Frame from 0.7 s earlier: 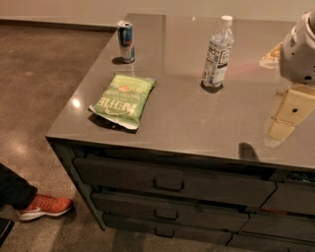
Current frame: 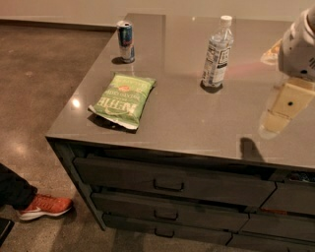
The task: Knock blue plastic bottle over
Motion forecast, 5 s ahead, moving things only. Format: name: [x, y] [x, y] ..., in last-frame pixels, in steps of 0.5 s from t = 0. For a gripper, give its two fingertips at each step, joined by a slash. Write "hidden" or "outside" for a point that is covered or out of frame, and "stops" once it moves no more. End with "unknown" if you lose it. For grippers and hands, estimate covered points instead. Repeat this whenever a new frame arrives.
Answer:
clear plastic water bottle: [218, 55] [218, 55] [218, 55] [218, 55] [218, 55] [218, 55] [214, 54] [214, 52] [219, 53] [223, 58] [224, 64]
robot gripper with yellow fingers: [266, 134]/[263, 60] [255, 116]/[266, 54] [244, 97]/[268, 48] [232, 81]/[267, 42] [218, 72]/[252, 38] [202, 64]/[235, 35] [197, 58]/[217, 39] [201, 55]/[212, 42] [206, 57]/[214, 46] [210, 63]/[217, 51] [212, 70]/[218, 57]

